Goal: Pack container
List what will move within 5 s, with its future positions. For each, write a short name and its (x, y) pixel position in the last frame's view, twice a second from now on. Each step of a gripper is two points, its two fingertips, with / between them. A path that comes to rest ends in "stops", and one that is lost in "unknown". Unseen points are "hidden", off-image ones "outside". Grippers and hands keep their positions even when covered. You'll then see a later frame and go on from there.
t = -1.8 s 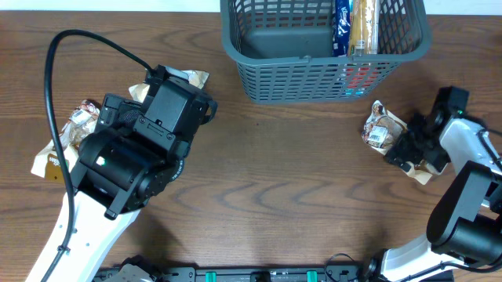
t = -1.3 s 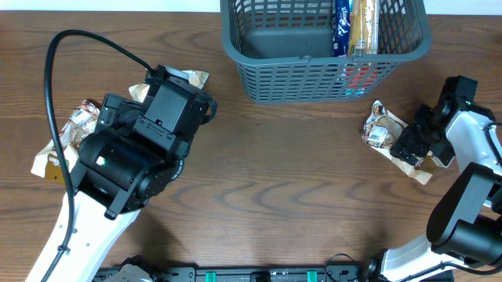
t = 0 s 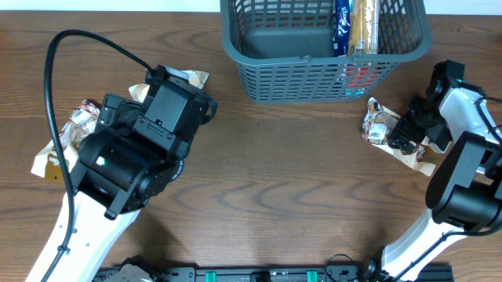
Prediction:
beige and brown snack pouch: (400, 140) (400, 140) (403, 137) (412, 122) (440, 86) (480, 66) (435, 31) (385, 20) (370, 24) (360, 22) (360, 21)
robot's left gripper: (116, 104)/(169, 120) (116, 104)/(169, 120) (116, 104)/(169, 120) (116, 104)/(169, 120) (116, 104)/(169, 120) (116, 104)/(169, 120) (116, 104)/(169, 120) (116, 105)/(169, 121) (116, 105)/(169, 121) (116, 105)/(169, 121) (132, 92)/(185, 106)
robot's right gripper: (409, 117)/(392, 144) (404, 125)/(389, 151) (398, 133)/(393, 144) (394, 129)/(394, 130) (431, 94)/(431, 95) outside (477, 0)/(477, 1) (390, 12)/(391, 13) (382, 13)/(396, 22) (376, 3)/(402, 19) outside

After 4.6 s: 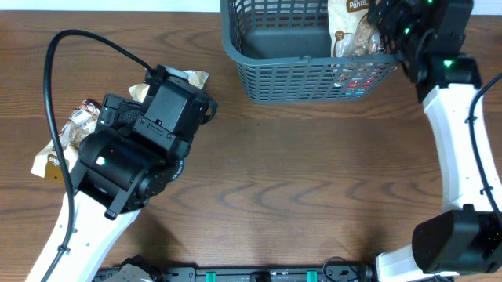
robot's left gripper: (117, 104)/(169, 120) (131, 77)/(187, 86) (88, 55)/(142, 35) (120, 44)/(153, 11) (134, 83)/(157, 50) (155, 88)/(161, 49) (182, 97)/(177, 62) (170, 99)/(163, 64) (166, 99)/(160, 64) (167, 104)/(163, 70) (169, 111)/(166, 78)
robot's right gripper: outside/(408, 10) outside/(496, 32) (413, 45)/(452, 74) (396, 57)/(435, 83) (395, 60)/(435, 87) (392, 72)/(432, 99) (389, 82)/(430, 109) (401, 84)/(444, 111) (424, 87)/(473, 112) (446, 91)/(495, 119) (446, 91)/(495, 119)

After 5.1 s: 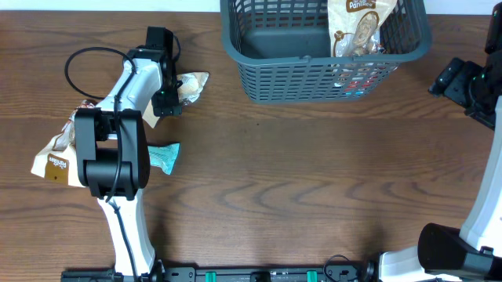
small beige grain pouch: (172, 95) (172, 98) (173, 99) (177, 69) (227, 19) (273, 23) (275, 34) (279, 35) stops
robot's left gripper: (169, 111)/(166, 79) (168, 95)/(168, 94) (167, 94)/(167, 93) (166, 49)/(166, 48) outside outside (267, 5)/outside (263, 1)/outside (103, 45)/(125, 9) (89, 144)/(103, 96) (126, 150)/(134, 110)

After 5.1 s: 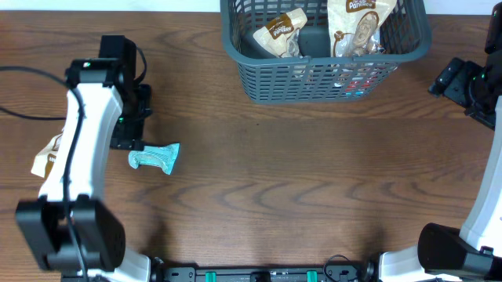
teal packet: (154, 157) (154, 157) (154, 157) (155, 157) (155, 157) (155, 157) (155, 157) (155, 157) (155, 157) (155, 158) (160, 145)
robot's left gripper: (136, 147)/(143, 108) (152, 165)/(161, 131) (154, 182)/(167, 150) (141, 171)/(158, 137) (142, 169)/(157, 135) (137, 167)/(149, 132) (140, 169)/(150, 134) (142, 173)/(152, 139) (144, 175)/(154, 142) (147, 166)/(151, 152) (149, 161)/(149, 160)

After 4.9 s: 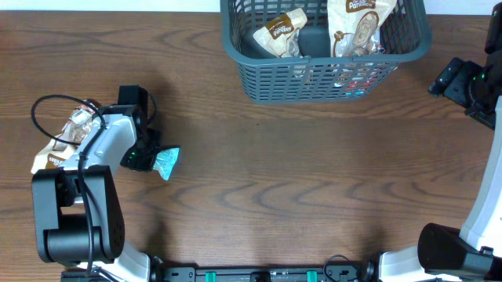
teal packet: (155, 160) (180, 85) (204, 11) (275, 17) (280, 32) (273, 72) (271, 81) stops
robot's left gripper: (149, 160)/(149, 159) (153, 93)/(154, 93) outside (266, 12)/(267, 12) (267, 25)/(279, 19) (261, 23)/(281, 14) (183, 6)/outside (78, 91)/(117, 63) (33, 128)/(36, 76) (74, 131)/(58, 92) (74, 143)/(56, 110)

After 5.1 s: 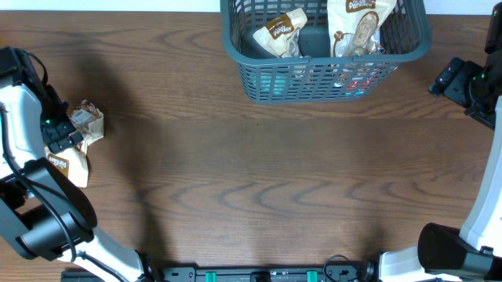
crumpled beige snack pouch: (71, 145) (71, 145) (71, 143) (71, 143) (71, 143) (71, 142) (87, 117) (127, 55) hidden (260, 2) (271, 4)
robot's left gripper: (73, 146)/(55, 113) (85, 158)/(71, 129) (85, 155)/(71, 126) (85, 154)/(71, 125) (88, 157)/(74, 128) (84, 153)/(77, 138) (83, 147)/(82, 144) (115, 64)/(117, 61) outside outside outside

